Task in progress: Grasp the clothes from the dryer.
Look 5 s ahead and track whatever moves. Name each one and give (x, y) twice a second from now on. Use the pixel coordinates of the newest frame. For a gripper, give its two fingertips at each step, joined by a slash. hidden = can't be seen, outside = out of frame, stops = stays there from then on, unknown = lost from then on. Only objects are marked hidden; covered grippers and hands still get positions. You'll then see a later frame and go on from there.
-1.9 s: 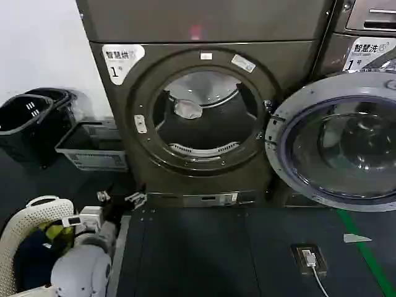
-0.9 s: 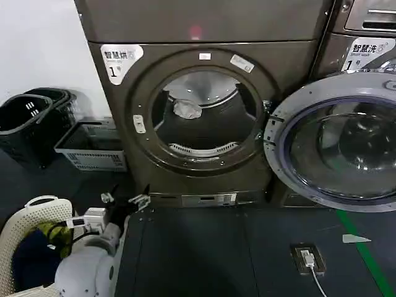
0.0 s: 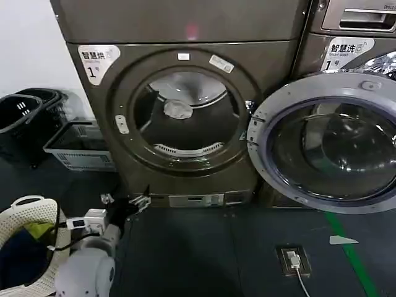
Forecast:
light gray cloth: (178, 110) (168, 110) (161, 110) (156, 110) (155, 111) (157, 114) (153, 118) (153, 123) (151, 127) (150, 131) (147, 137)

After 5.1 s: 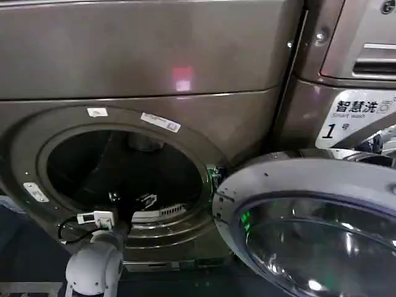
left gripper: (123, 183)/(153, 185) (123, 183)/(153, 185) (124, 184)/(153, 186) (123, 182)/(153, 185) (122, 176)/(150, 178) (120, 170)/(147, 172) (118, 163)/(141, 164) (114, 160)/(136, 161) (113, 162)/(133, 163) (118, 164)/(126, 165) (114, 162)/(118, 163)

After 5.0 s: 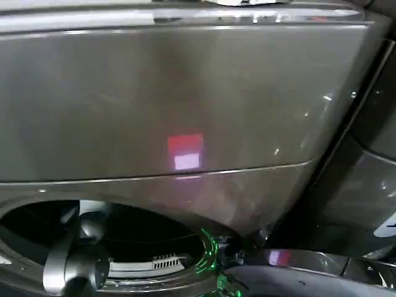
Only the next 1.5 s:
left gripper: (114, 162)/(118, 163) (120, 163)/(124, 164) (129, 168)/(134, 169) (132, 170)/(136, 171)

